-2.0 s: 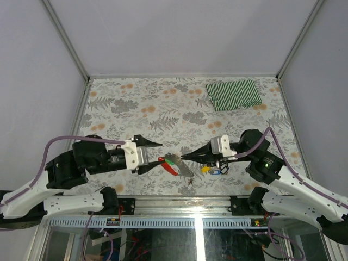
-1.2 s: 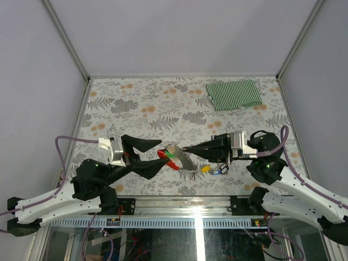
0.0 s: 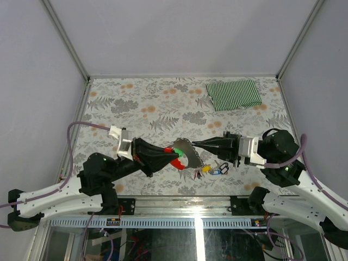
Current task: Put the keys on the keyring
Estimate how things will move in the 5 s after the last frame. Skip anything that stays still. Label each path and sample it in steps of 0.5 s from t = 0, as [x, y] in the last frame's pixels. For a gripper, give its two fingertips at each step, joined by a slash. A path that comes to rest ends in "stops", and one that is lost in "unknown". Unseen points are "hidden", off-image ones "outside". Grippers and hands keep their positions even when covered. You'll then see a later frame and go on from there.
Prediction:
metal keyring plate with red handle: [184, 154] [188, 151] [189, 154] [188, 157] [187, 160] [188, 163] [189, 163] [188, 154] [186, 151] [188, 151] [189, 151]
green-tagged key: [178, 152] [183, 146] hidden hidden hidden hidden hidden [187, 147] [184, 145] [192, 143] [192, 143]
red-tagged key: [197, 175] [196, 175] [194, 177] hidden hidden hidden [187, 190] [187, 181] [189, 179] [181, 173] [185, 175]
robot's left gripper: [180, 152]/[180, 153] [185, 146]/[185, 146] [187, 145]/[187, 146] [186, 149]/[186, 150] [185, 151]/[185, 152] [184, 153]/[184, 153] [185, 140]/[184, 149] [175, 140]/[174, 151] [176, 136]/[176, 144] [187, 145]/[186, 152] [187, 145]/[187, 149]
robot's right gripper: [191, 143]/[191, 143] [197, 143]/[197, 143] [200, 146]/[200, 146] [200, 152]/[200, 152] [201, 154]/[201, 154] [198, 157]/[198, 157] [193, 158]/[193, 158] [189, 148]/[189, 148] stops

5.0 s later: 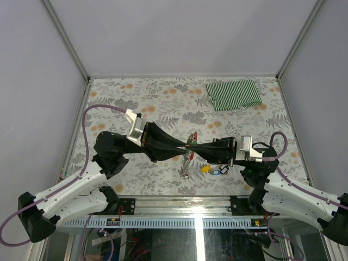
metal keyring plate with red handle: [189, 151] [189, 150] [186, 150] [183, 150] [180, 150] [180, 150] [181, 150] [181, 151] [181, 150] [182, 147] [183, 145]
green-tagged key: [192, 143] [193, 146] [193, 148] [189, 149] [186, 151] [187, 151] [187, 152] [185, 151] [185, 149] [187, 147] [187, 146]
red-tagged key: [185, 176] [179, 175] [172, 173] [170, 172] [169, 169] [168, 169] [168, 170] [171, 171] [172, 171] [172, 169] [173, 164]
robot's left gripper: [187, 145]/[187, 149] [187, 147]/[187, 147] [185, 145]/[185, 145] [183, 146]/[183, 147] [182, 147]/[182, 148] [182, 148]/[182, 148] [182, 148]/[182, 148] [181, 149]/[181, 149] [179, 147]/[179, 153] [182, 145]/[182, 150] [184, 142]/[184, 143]

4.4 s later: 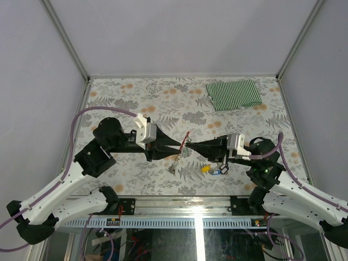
green-tagged key: [187, 147] [187, 146] [187, 145] [188, 143] [188, 143] [188, 145] [185, 147] [181, 139] stops
red-tagged key: [172, 170] [173, 164] [174, 159] [175, 166] [179, 170] [181, 173] [182, 176] [182, 168] [179, 171] [178, 173] [177, 174]
robot's left gripper: [182, 146]/[182, 151] [184, 143]/[184, 143] [184, 140]/[185, 144] [184, 145]/[184, 146] [185, 144]/[185, 145] [185, 146]/[185, 146] [184, 150]/[184, 150] [183, 142]/[183, 142] [178, 142]/[178, 142] stops
robot's right gripper: [186, 143]/[186, 143] [185, 140]/[185, 140] [185, 141]/[185, 141] [187, 141]/[187, 141] [187, 141]/[187, 141] [188, 147]/[188, 144] [194, 157]/[194, 150] [190, 153]/[191, 147] [184, 146]/[186, 140] [181, 146]/[182, 141] [179, 143]/[179, 143]

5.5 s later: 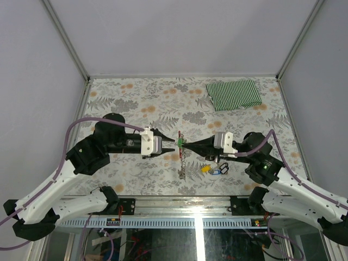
metal keyring plate with red handle: [182, 150] [182, 150] [182, 150] [182, 149] [182, 149] [181, 149] [180, 149] [176, 151] [175, 149] [178, 140] [174, 136]
green-tagged key: [180, 143] [181, 144] [182, 144] [182, 143] [182, 143] [182, 144] [181, 144] [175, 144] [172, 141] [177, 133] hidden
red-tagged key: [182, 175] [181, 176] [180, 175] [179, 173] [179, 173] [178, 174] [178, 175] [179, 175] [181, 172] [183, 161] [175, 155]
robot's left gripper: [176, 143]/[176, 150] [179, 142]/[179, 147] [182, 145]/[182, 148] [182, 146]/[182, 148] [181, 145]/[181, 148] [181, 145]/[181, 147] [181, 146]/[181, 146] [177, 149]/[177, 149] [176, 147]/[176, 147] [178, 135]/[178, 135] [176, 127]/[176, 128]
robot's right gripper: [182, 144]/[182, 144] [182, 145]/[182, 145] [182, 144]/[182, 144] [182, 145]/[182, 145] [182, 145]/[182, 145] [181, 145]/[181, 145] [181, 145]/[181, 145] [190, 149]/[192, 140] [197, 145]/[200, 138] [202, 148]/[208, 146] [208, 162]/[214, 162]

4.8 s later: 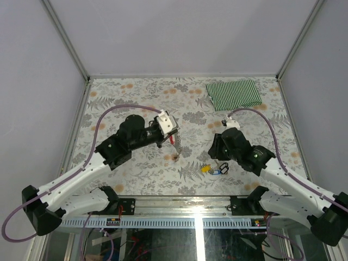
metal keyring plate with red handle: [176, 139] [173, 133] [167, 128] [158, 125] [157, 122] [155, 121] [157, 120] [164, 123] [174, 128] [175, 130] [177, 133]
red-tagged key: [176, 158] [175, 153] [172, 143] [166, 143] [166, 139] [157, 132] [160, 133] [168, 141] [180, 153] [173, 150] [184, 157]
blue-tagged key: [215, 172] [215, 172] [215, 172] [215, 172] [215, 172] [213, 170] [204, 161] [196, 151] [188, 141] [182, 133] [180, 132]
robot's left gripper: [178, 130]/[178, 130] [172, 124]/[172, 124] [166, 119]/[166, 119] [155, 112]/[155, 112] [154, 110]/[154, 110] [154, 110]/[154, 110] [155, 111]/[155, 111] [163, 111]/[163, 111] [174, 119]/[174, 119] [179, 120]/[179, 120] [179, 121]/[179, 121]
robot's right gripper: [209, 153]/[215, 153] [208, 162]/[215, 159] [206, 159]/[211, 154] [207, 172]/[211, 167] [209, 173]/[212, 170] [211, 173]/[212, 173] [205, 165]/[205, 165] [196, 144]/[196, 144] [192, 128]/[192, 128] [184, 131]/[184, 131] [182, 128]/[182, 128]

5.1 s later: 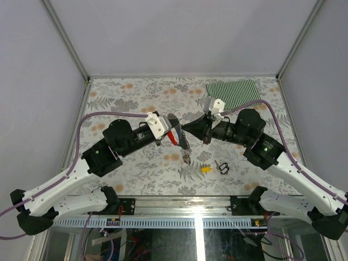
metal keyring plate with red handle: [178, 133] [179, 125] [178, 128] stops
red-tagged key: [186, 159] [177, 147] [176, 157] [178, 154] [179, 149] [178, 152] [182, 156] [183, 153] [180, 153] stops

